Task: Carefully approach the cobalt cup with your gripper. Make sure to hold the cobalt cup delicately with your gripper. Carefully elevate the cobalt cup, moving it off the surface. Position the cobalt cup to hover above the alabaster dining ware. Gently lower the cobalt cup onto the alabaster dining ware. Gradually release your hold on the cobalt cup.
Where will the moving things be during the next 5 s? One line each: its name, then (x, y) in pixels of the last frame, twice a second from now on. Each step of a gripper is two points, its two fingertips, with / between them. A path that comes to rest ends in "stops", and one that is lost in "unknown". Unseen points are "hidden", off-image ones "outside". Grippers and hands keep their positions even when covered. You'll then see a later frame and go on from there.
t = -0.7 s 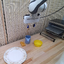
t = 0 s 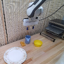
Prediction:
blue cup: (28, 39) (28, 39) (28, 39) (28, 39) (28, 39) (28, 37) (27, 30) (24, 27) (20, 27) (15, 35) (13, 43)
gripper: (33, 28)/(28, 29) (33, 32)/(28, 33) (33, 36)/(28, 37) (33, 38)/(28, 39) (31, 38)/(29, 39) (30, 37)/(30, 37) (30, 29)/(30, 29) (28, 24)/(28, 24) (24, 25)/(23, 25) (19, 34)/(18, 34) (16, 41)/(16, 41)

